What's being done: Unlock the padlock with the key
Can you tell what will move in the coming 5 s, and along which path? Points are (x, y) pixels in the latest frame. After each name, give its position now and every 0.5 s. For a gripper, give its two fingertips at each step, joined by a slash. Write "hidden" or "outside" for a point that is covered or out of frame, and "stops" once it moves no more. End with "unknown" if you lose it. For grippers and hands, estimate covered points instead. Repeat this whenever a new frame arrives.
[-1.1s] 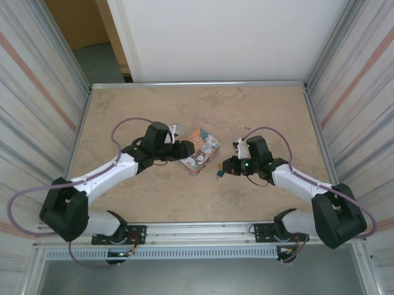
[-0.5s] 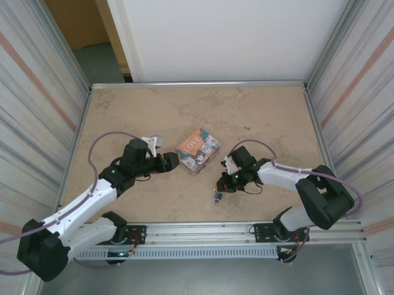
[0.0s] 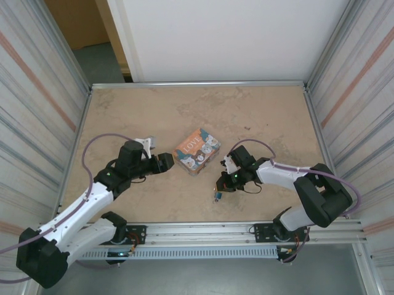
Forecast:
robot's left gripper: (164, 161)/(174, 159) (163, 160)/(173, 159) (157, 161)/(169, 159) (144, 160)/(161, 157) (120, 154)/(143, 150) (108, 151)/(131, 145) (105, 149)/(127, 143) (109, 146)/(131, 142) (112, 141)/(134, 139) (114, 143)/(135, 142) (115, 137)/(136, 136)
robot's right gripper: (216, 189)/(216, 189) (215, 188)/(218, 188) (216, 182)/(225, 183) (226, 163)/(242, 164) (256, 146)/(276, 150) (269, 146)/(291, 150) (268, 140)/(290, 143) (266, 141)/(286, 143) (264, 134)/(284, 136) stops

